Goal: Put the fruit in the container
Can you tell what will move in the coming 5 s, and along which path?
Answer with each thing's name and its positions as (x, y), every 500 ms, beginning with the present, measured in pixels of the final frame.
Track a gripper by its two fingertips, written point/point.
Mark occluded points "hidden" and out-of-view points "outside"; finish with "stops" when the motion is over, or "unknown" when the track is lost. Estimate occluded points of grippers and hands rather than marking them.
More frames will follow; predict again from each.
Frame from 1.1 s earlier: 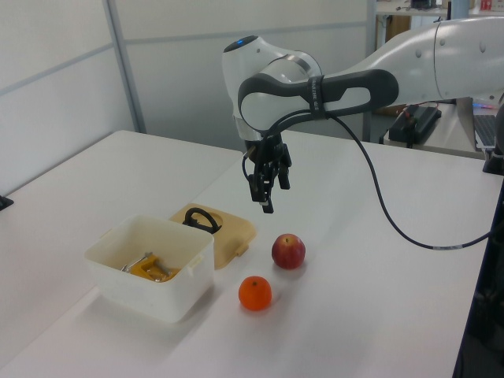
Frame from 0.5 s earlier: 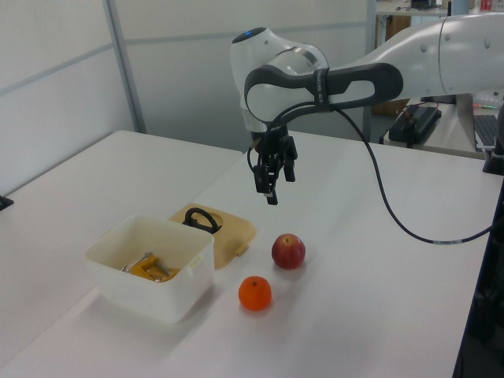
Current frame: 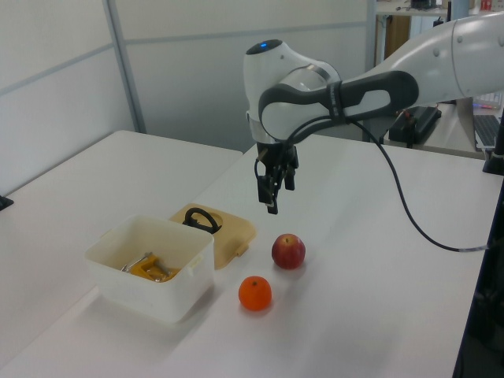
red apple: (288, 251) (288, 251) (288, 251) (286, 249) (266, 227) (216, 218) (175, 230) (179, 251) (180, 271) stops
gripper: (290, 190)/(274, 212) (295, 216)/(281, 239) (293, 234)/(280, 258) (295, 239)/(285, 262) (276, 217)/(263, 237) (227, 190)/(208, 205) (187, 222)/(167, 239) (189, 222)/(167, 242) (243, 211)/(225, 235) (278, 246)/(267, 273) (268, 269)/(258, 297)

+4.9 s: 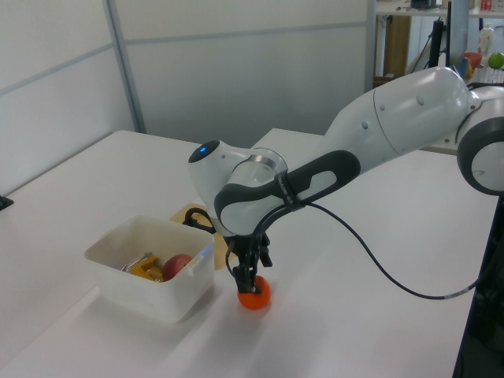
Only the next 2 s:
orange: (254, 292) (254, 293) (252, 291) (237, 257) (203, 220)
gripper: (269, 266)/(259, 294) (261, 277)/(252, 306) (260, 284)/(252, 313) (249, 256)/(240, 279) (202, 199)/(185, 217)

